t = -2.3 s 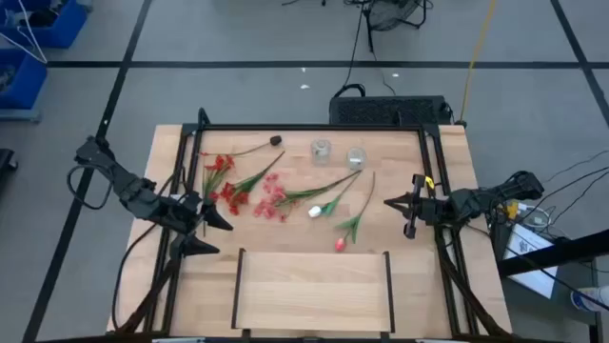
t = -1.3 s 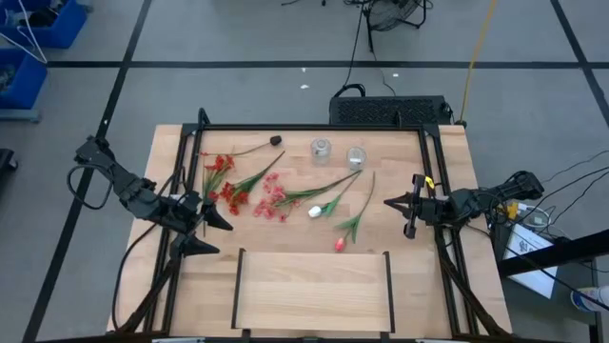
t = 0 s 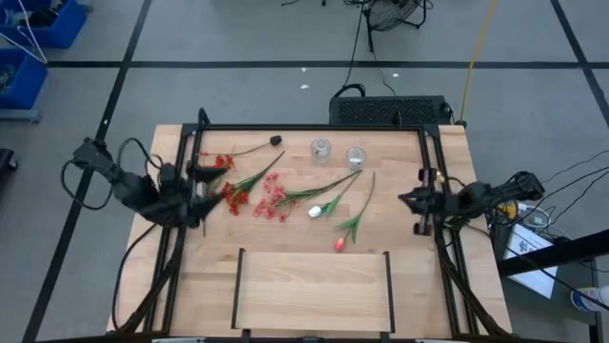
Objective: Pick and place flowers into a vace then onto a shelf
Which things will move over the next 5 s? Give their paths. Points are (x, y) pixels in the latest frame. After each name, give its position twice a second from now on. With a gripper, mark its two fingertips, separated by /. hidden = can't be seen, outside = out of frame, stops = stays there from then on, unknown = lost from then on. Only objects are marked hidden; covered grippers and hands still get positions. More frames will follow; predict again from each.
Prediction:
robot's left gripper: (227, 168)/(227, 191) (233, 172)/(241, 196) (242, 179)/(247, 196) (245, 181)/(251, 195) stops
robot's right gripper: (395, 197)/(395, 197) (399, 167)/(399, 167) (402, 162)/(402, 162) (393, 174)/(393, 174) (371, 213)/(372, 208) (363, 217)/(362, 210) (367, 221)/(364, 215) (362, 219)/(358, 214) (361, 222)/(357, 217) (360, 219)/(359, 219) (356, 212)/(356, 212)

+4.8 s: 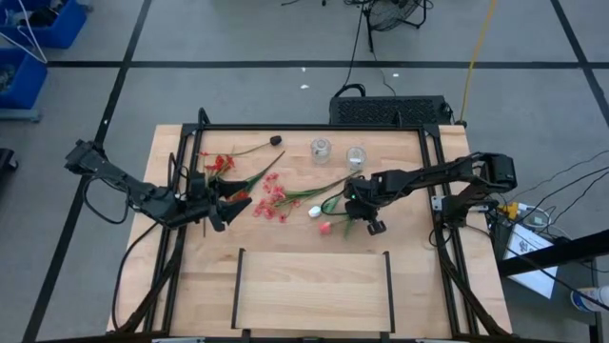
pink tulip: (351, 212) (349, 199) (343, 170) (349, 133) (351, 112) (344, 118) (343, 124) (349, 130) (354, 134) (346, 139) (346, 139)
clear glass vase: (356, 159) (356, 159) hidden (356, 159) (356, 159) (356, 159) (356, 160) (358, 165) (362, 173) stops
robot's right gripper: (356, 216)/(356, 216) (352, 204)/(352, 204) (342, 171)/(342, 171) (344, 131)/(344, 131) (348, 115)/(348, 115) (341, 120)/(341, 120) (340, 125)/(340, 125) (347, 135)/(347, 135) (346, 135)/(350, 132) (350, 129)/(355, 125) (345, 147)/(348, 141)

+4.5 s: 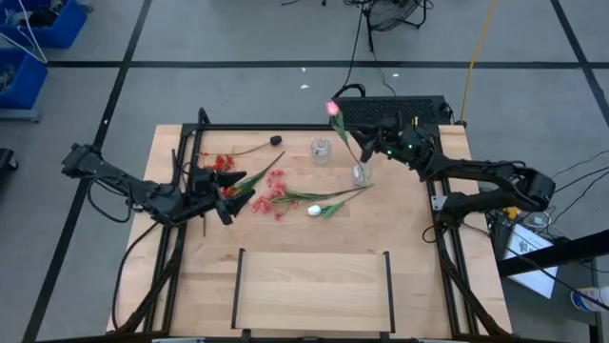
white tulip: (338, 204) (338, 204) (338, 204) (338, 204) (338, 204) (338, 204) (338, 204) (340, 203) (333, 198) (325, 175) (327, 148)
robot's right gripper: (350, 129)/(355, 125) (345, 147)/(348, 141) (344, 177)/(345, 169) (350, 206)/(347, 198) (350, 206)/(347, 199) (347, 208)/(343, 200) (346, 208)/(343, 203) (344, 206)/(343, 205) (335, 199)/(335, 199) (322, 177)/(322, 177) (325, 147)/(325, 147)

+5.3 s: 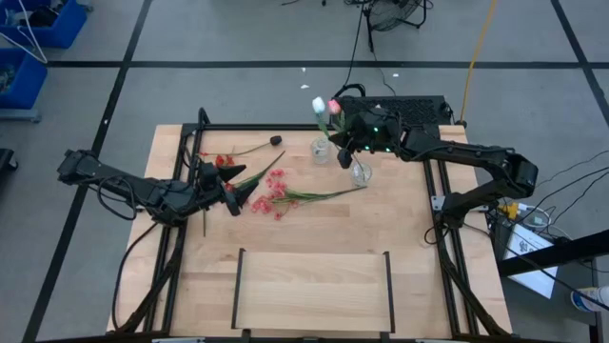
pink tulip: (346, 138) (346, 138) (346, 142) (346, 145) (347, 144) (353, 144) (348, 148) stops
white tulip: (331, 136) (352, 132) (355, 134) (356, 137) (361, 148) (364, 155) (370, 156) (376, 156) (376, 156) (377, 156) (381, 157)
robot's right gripper: (330, 139)/(330, 139) (350, 135)/(350, 135) (354, 140)/(354, 140) (354, 140)/(354, 140) (358, 149)/(358, 149) (364, 161)/(364, 161) (364, 162)/(366, 160) (361, 159)/(367, 152) (361, 153)/(368, 146) (361, 153)/(367, 146) (367, 160)/(373, 153)

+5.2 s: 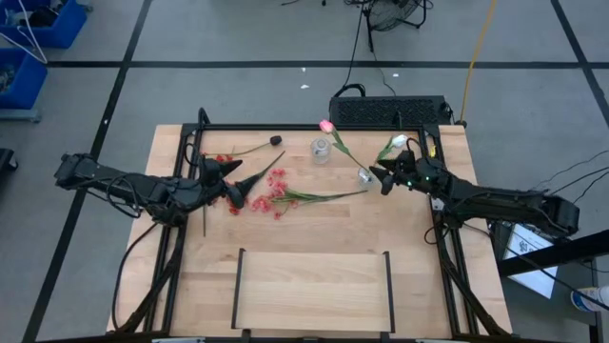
white tulip: (383, 158) (362, 169) (360, 163) stops
pink blossom spray: (302, 196) (302, 196) (302, 196) (302, 196) (302, 196) (302, 196) (302, 196) (302, 196) (302, 196) (301, 195) (295, 184)
robot's left gripper: (244, 160)/(259, 175) (243, 157)/(259, 171) (241, 156)/(257, 169) (242, 151)/(257, 161) (239, 145)/(256, 156) (238, 144)/(256, 155) (239, 145)/(257, 156) stops
robot's right gripper: (369, 167)/(375, 161) (368, 170)/(369, 166) (362, 168)/(361, 161) (347, 148)/(346, 141) (315, 174)/(315, 166) (306, 195)/(306, 184) (307, 200)/(306, 189) (311, 207)/(310, 197) (310, 207)/(309, 199) (308, 204)/(308, 202) (301, 191)/(301, 191)

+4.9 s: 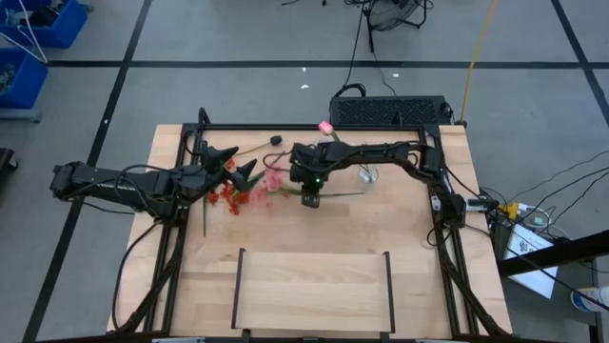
pink blossom spray: (298, 191) (286, 152) (286, 106) (299, 82) (325, 77) (366, 92) (396, 110) (395, 115) (394, 116) stops
robot's right gripper: (303, 196)/(303, 196) (288, 161)/(288, 161) (294, 119)/(294, 119) (309, 98)/(309, 98) (325, 89)/(325, 89) (362, 110)/(362, 110) (383, 127)/(383, 127) (386, 128)/(386, 128) (382, 130)/(382, 130) stops

